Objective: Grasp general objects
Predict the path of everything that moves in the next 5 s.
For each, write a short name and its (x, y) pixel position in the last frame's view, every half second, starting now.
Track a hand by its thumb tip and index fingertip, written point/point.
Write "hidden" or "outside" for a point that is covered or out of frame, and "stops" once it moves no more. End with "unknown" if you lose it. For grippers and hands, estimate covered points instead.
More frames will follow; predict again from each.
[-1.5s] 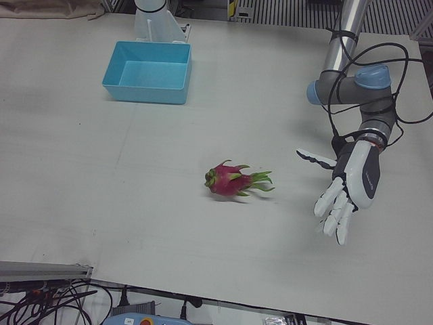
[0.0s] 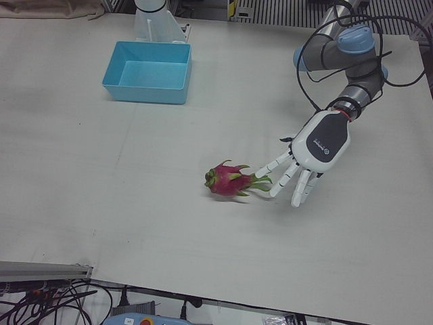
pink dragon fruit: (233, 180) (233, 180) (233, 180) (233, 180) (233, 180) (233, 179) (233, 178) (233, 175) (232, 173) (228, 170) (224, 166)
white five-fingered robot hand: (280, 140)/(256, 175) (255, 144)/(228, 178) (231, 148)/(199, 181) (225, 151)/(188, 184) (225, 155)/(184, 186) (226, 157)/(186, 185) (227, 160)/(188, 184) (227, 160)/(189, 184) (226, 159)/(190, 183) (219, 156)/(188, 180) (213, 152)/(187, 178)

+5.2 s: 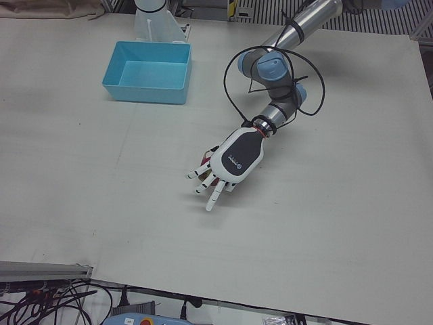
pink dragon fruit: (223, 165) (222, 166) (222, 167) (223, 167) (224, 165) (215, 157) (207, 149) (188, 134) (163, 116) (139, 89) (117, 58)
white five-fingered robot hand: (210, 151)/(186, 177) (213, 150)/(185, 181) (216, 149)/(185, 184) (216, 151)/(189, 182) (215, 153)/(194, 179) (207, 146)/(185, 172) (199, 140)/(177, 166) (182, 123)/(156, 149) (160, 102)/(130, 128) (138, 75)/(107, 96) (117, 44)/(85, 59)

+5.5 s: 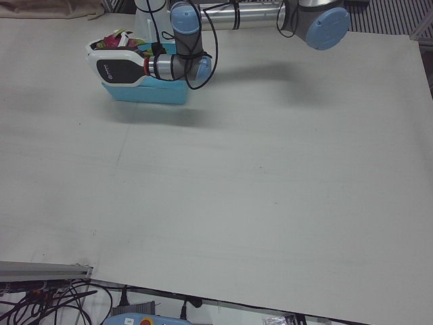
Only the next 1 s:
pink dragon fruit: (122, 47) (134, 53) (146, 60)
white five-fingered robot hand: (124, 34)/(93, 44) (135, 28)/(95, 45) (147, 22)/(97, 46)

